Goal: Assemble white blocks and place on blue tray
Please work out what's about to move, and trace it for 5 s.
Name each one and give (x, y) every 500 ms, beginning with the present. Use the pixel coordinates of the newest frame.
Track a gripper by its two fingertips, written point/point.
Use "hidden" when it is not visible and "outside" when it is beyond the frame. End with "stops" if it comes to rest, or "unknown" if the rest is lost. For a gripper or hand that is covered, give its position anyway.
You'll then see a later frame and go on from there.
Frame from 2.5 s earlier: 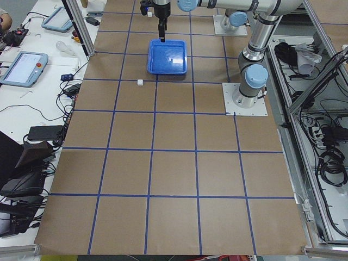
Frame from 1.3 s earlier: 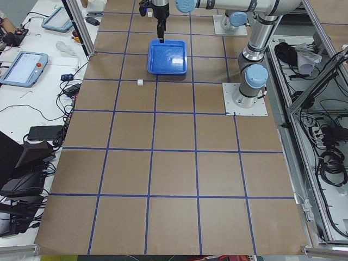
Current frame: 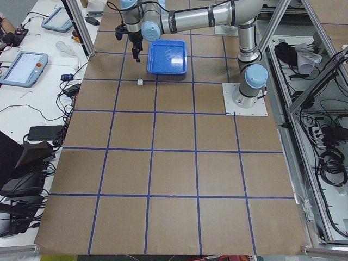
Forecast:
white block: (140, 82) (140, 82) (140, 82) (140, 82) (140, 82) (140, 82) (140, 82) (140, 81) (141, 80) (149, 71) (156, 62)
robot's left gripper: (138, 63)/(141, 52) (134, 73)/(137, 62) (136, 81)/(138, 71) (140, 84)/(142, 75) (140, 85)/(142, 76) (139, 88)/(140, 79) (139, 88)/(140, 80) (140, 87)/(140, 81) (139, 84)/(140, 79) (144, 73)/(144, 69) (155, 61)/(155, 57)
robot's right gripper: outside outside outside outside outside outside outside (154, 3)/(144, 3) (154, 8)/(144, 8) (154, 11)/(144, 11) (154, 12)/(144, 13)

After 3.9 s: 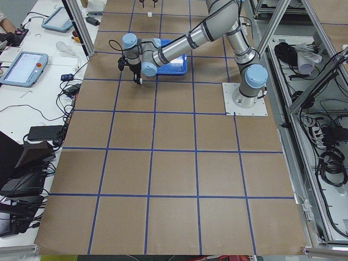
white block: (140, 81) (148, 72) (155, 63) (162, 55) (165, 56) (168, 58) (168, 59) (168, 59) hidden hidden hidden
white block: (150, 14) hidden hidden hidden (150, 14) (150, 14) (150, 13) (150, 12) (153, 14) (156, 17) (159, 19)
robot's left gripper: (139, 84)/(140, 80) (143, 75)/(143, 71) (153, 61)/(153, 57) (161, 58)/(160, 55) (164, 59)/(164, 55) (166, 61)/(166, 57) (168, 62)/(167, 58) (167, 62)/(166, 54) (163, 62)/(162, 53) (164, 62)/(164, 59) (165, 61)/(165, 61)
robot's right gripper: (154, 8)/(144, 8) (154, 10)/(144, 11) (154, 12)/(144, 12) (154, 13)/(145, 14) (155, 13)/(146, 14) (154, 14)/(146, 14) (153, 15)/(148, 15) (152, 13)/(148, 13) (153, 12)/(149, 12) (156, 16)/(151, 16) (162, 24)/(157, 23)

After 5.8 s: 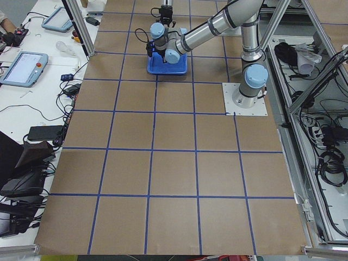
robot's right gripper: (168, 37)/(163, 37) (166, 47)/(162, 46) (167, 52)/(163, 51) (168, 54)/(164, 54) (169, 56)/(165, 55) (170, 57)/(166, 56) (170, 57)/(166, 56) (171, 57)/(167, 57) (172, 57)/(165, 56) (172, 50)/(161, 47) (172, 34)/(164, 29)

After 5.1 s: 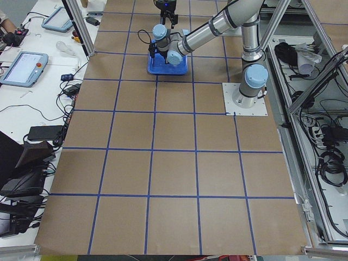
robot's left gripper: (168, 62)/(168, 62) (169, 62)/(169, 62) (169, 61)/(169, 61) (170, 61)/(170, 61) (170, 60)/(170, 60) (171, 59)/(171, 59) (170, 58)/(170, 58) (168, 56)/(168, 56) (169, 49)/(169, 49) (172, 47)/(172, 44) (169, 42)/(171, 32)
robot's right gripper: (172, 30)/(164, 25) (170, 8)/(165, 3) outside outside outside outside outside outside outside stops

